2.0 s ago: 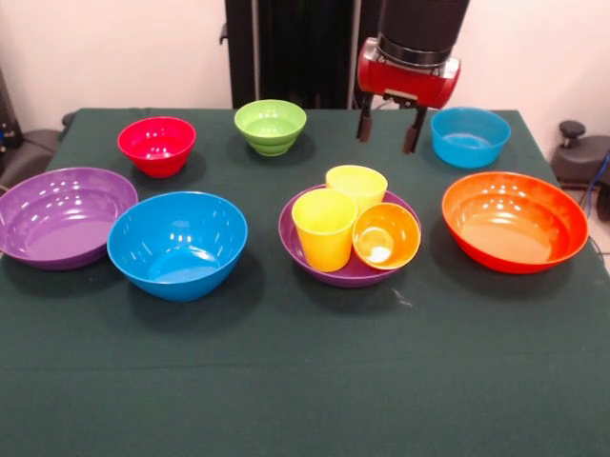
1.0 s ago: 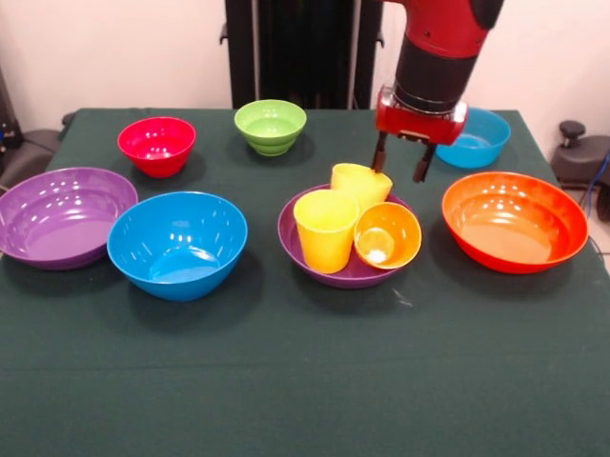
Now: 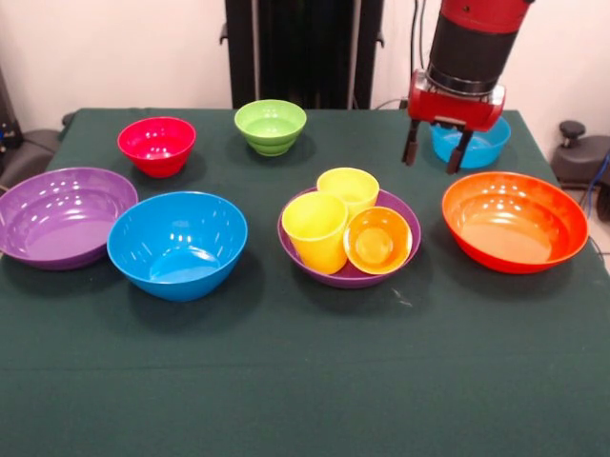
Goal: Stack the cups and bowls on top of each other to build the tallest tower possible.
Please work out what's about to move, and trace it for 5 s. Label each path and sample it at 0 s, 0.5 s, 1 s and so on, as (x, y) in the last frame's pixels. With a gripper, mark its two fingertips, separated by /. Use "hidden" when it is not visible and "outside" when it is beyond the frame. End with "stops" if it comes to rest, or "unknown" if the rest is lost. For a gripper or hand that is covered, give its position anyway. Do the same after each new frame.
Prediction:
wide orange bowl: (515, 222) (515, 222) (515, 222) (515, 222) (515, 222) (515, 222) (515, 222) (515, 222) (510, 220) (512, 217) (510, 206)
gripper: (446, 174)/(414, 167) (457, 168)/(424, 161) (480, 162)/(446, 156) (483, 164)/(449, 157) (476, 179)/(444, 172) (483, 177)/(449, 170) (482, 180)/(449, 173) (467, 203)/(435, 195) (455, 216)/(425, 209) (456, 221)/(426, 213) (460, 232)/(430, 225)

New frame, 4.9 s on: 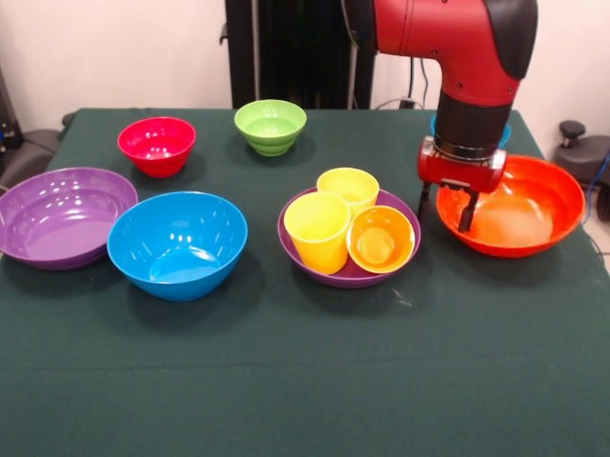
wide orange bowl: (511, 207) (511, 207) (531, 222) (533, 223) (535, 217) (543, 190) (545, 163) (535, 132) (458, 94) (362, 79) (280, 111)
gripper: (460, 232)/(430, 225) (464, 238)/(437, 232) (472, 234)/(462, 232) (473, 235)/(463, 233) (475, 229)/(465, 227) (486, 176)/(486, 176) (489, 147)/(489, 147) (474, 117)/(474, 117) (428, 71)/(428, 71) (300, 54)/(300, 54) (212, 103)/(212, 103)

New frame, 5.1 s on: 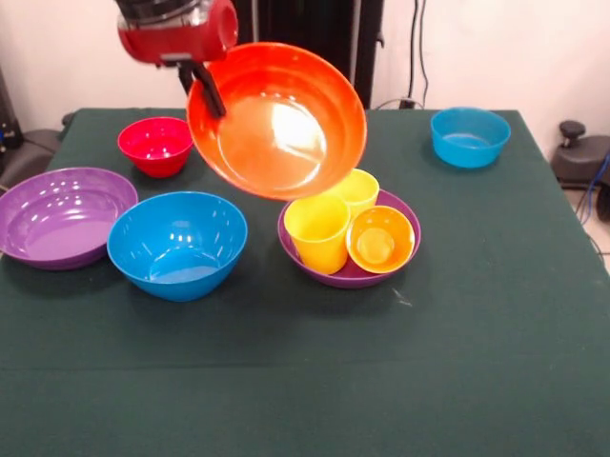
wide orange bowl: (276, 121) (347, 142) (404, 125) (380, 116) (347, 113) (340, 116) (364, 119) (387, 121) (388, 135) (372, 155) (364, 160)
gripper: (215, 118)/(215, 118) (277, 153)/(277, 153) (337, 146)/(337, 146) (329, 140)/(329, 140) (279, 137)/(279, 137) (280, 138)/(280, 138) (310, 139)/(310, 139) (334, 139)/(334, 139) (334, 151)/(334, 151) (312, 171)/(312, 171) (301, 177)/(301, 177)

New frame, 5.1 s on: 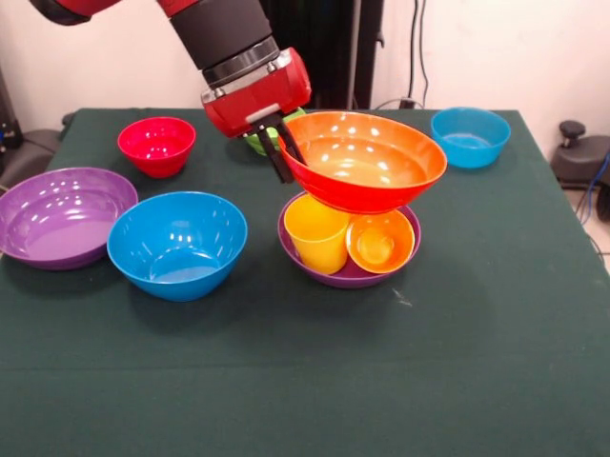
wide orange bowl: (363, 161) (371, 166) (374, 170) (373, 172) (367, 173) (362, 174) (359, 175) stops
nested orange and yellow cups: (380, 240) (380, 240) (381, 240) (375, 242) (370, 243) (367, 244) stops
gripper: (301, 177)/(301, 177) (309, 183)/(309, 183) (318, 190)/(318, 190) (317, 191)/(317, 191) (312, 192)/(312, 192) (305, 193)/(305, 193) (303, 193)/(303, 193) (301, 194)/(301, 194) (299, 195)/(299, 195) (298, 196)/(297, 197) (304, 196)/(273, 208)

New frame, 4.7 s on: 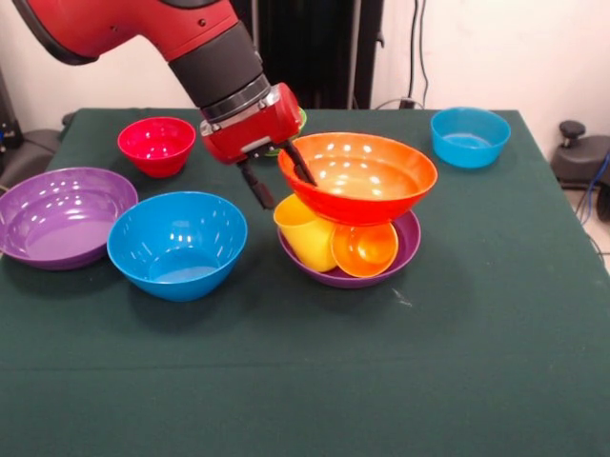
wide orange bowl: (357, 178) (354, 175) (354, 175) (350, 174) (325, 169) (316, 168) (302, 166) (314, 161) (360, 154) (380, 156) (376, 163)
yellow cup: (309, 231) (308, 231) (308, 231) (306, 230) (303, 231) (302, 231) (307, 230) (316, 230) (333, 229) (338, 229) (333, 230)
pale yellow cup: hidden hidden hidden hidden (346, 203) (345, 203) (353, 202) (362, 203) (377, 206) (382, 208) (376, 208)
nested orange and yellow cups: (365, 244) (363, 244) (363, 244) (361, 244) (359, 244) (358, 244) (362, 244) (372, 241) (389, 240) stops
shallow purple bowl: (349, 236) (349, 236) (349, 236) (349, 236) (348, 236) (347, 236) (347, 236) (347, 236) (356, 237) (362, 238) (362, 238)
gripper: (301, 195)/(292, 199) (302, 197)/(271, 209) (302, 197)/(271, 210) (299, 193)/(268, 206) (282, 192)/(251, 204) (274, 194)/(242, 205) (276, 194)/(244, 206) (289, 196)/(257, 207) (346, 206)/(312, 217) (370, 200)/(335, 211) (351, 199)/(317, 208)

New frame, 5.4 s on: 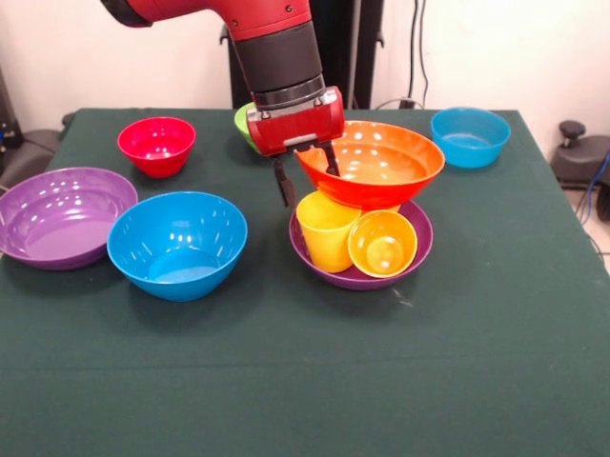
wide orange bowl: (369, 165) (369, 165) (375, 164) (374, 163) (364, 165) (362, 164) (336, 165) (262, 175) (250, 174) stops
pale yellow cup: (371, 208) (371, 208) (374, 208) (374, 208) (367, 208) (365, 207) (361, 204) (345, 198) stops
nested orange and yellow cups: (383, 244) (383, 244) (389, 242) (388, 242) (384, 243) (386, 242) (394, 239) stops
gripper: (335, 196)/(301, 204) (334, 196)/(300, 203) (339, 198)/(306, 205) (338, 199)/(305, 206) (323, 191)/(288, 198) (306, 172)/(270, 177) (302, 158)/(265, 163) (288, 140)/(251, 144) (283, 128)/(246, 132) (288, 146)/(252, 150) (290, 177)/(255, 182)

